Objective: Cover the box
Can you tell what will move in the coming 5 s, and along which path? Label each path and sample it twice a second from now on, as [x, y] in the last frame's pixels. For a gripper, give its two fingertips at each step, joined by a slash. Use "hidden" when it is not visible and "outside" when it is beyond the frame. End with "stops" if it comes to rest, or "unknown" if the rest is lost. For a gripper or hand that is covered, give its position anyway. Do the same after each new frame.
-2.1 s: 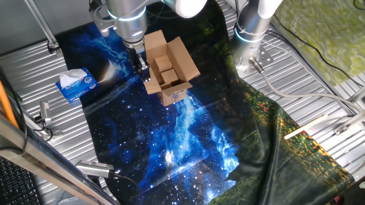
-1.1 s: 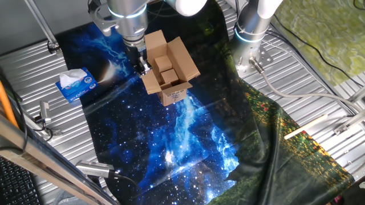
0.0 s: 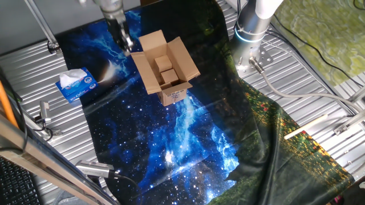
gripper: [126, 54]/[126, 54] [127, 45]/[127, 45] [130, 41]/[130, 41] [133, 43]/[130, 41] [132, 43]/[129, 41] [132, 43]/[129, 41] [132, 43]/[129, 41] [131, 43]/[129, 41] [132, 43]/[129, 41] [139, 40]/[137, 38] [145, 39]/[142, 36]

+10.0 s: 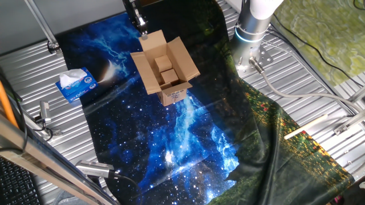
gripper: [144, 39]/[144, 39] [145, 40]/[144, 38] [145, 40]/[143, 38] [145, 40]/[144, 38] [145, 43]/[144, 40] [147, 46]/[146, 43] [147, 49]/[146, 47] [147, 52]/[146, 50] [148, 54]/[147, 52] [148, 56]/[147, 53] [149, 58]/[147, 53]

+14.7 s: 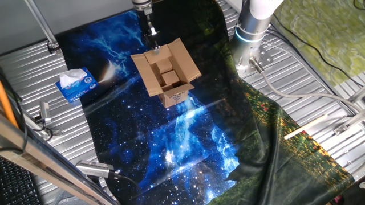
gripper: [156, 54]/[150, 48] [158, 51]/[152, 44] [160, 50]/[154, 43] [167, 48]/[163, 43] [169, 49]/[166, 44] [172, 48]/[168, 43] [171, 48]/[168, 44] [170, 44]/[168, 42] stops

